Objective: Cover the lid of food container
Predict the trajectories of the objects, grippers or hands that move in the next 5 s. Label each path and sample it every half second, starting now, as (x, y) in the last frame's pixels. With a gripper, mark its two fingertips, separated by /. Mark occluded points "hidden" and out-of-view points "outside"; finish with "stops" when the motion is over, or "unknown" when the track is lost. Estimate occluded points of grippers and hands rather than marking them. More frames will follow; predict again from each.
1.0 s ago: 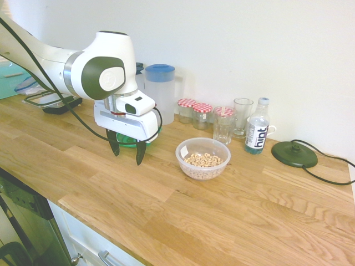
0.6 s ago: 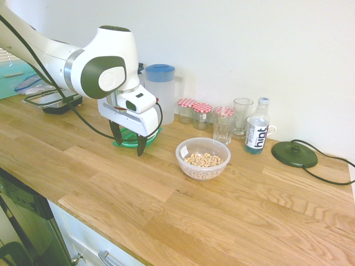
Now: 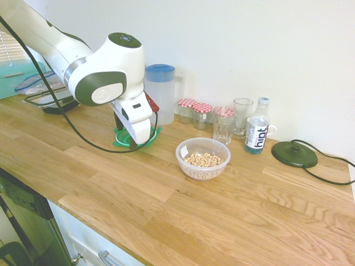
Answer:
green plastic lid: (137, 135) (137, 135) (137, 135) (137, 135) (136, 134) (135, 132) (135, 132) (130, 133) (111, 125) (119, 117) (168, 86)
gripper: (133, 147)/(122, 130) (128, 159)/(119, 139) (125, 155)/(116, 135) (131, 155)/(123, 134) (135, 147)/(127, 128) (135, 148)/(128, 132) (135, 147)/(132, 139) (134, 144)/(134, 143) (114, 129)/(113, 129) (135, 100)/(135, 99) (181, 53)/(180, 54)

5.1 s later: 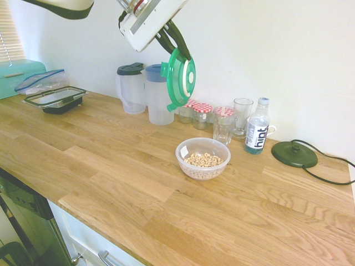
green plastic lid: (181, 78) (199, 95) (213, 114) (205, 127) (204, 134) (203, 136) (202, 139) (200, 142) (198, 145) (197, 146) (195, 148)
clear plastic bowl of cereal: (203, 158) (203, 158) (203, 158) (203, 158) (203, 158) (203, 158) (202, 158) (201, 158) (199, 158) (197, 158) (196, 158)
gripper: (187, 56)/(187, 57) (192, 63)/(192, 64) (203, 87)/(203, 89) (194, 105)/(194, 106) (192, 113)/(192, 114) (192, 118)/(193, 119) (190, 116)/(190, 117) (189, 123)/(190, 124) (188, 125)/(188, 126) (181, 126)/(181, 136) (172, 117)/(167, 133)

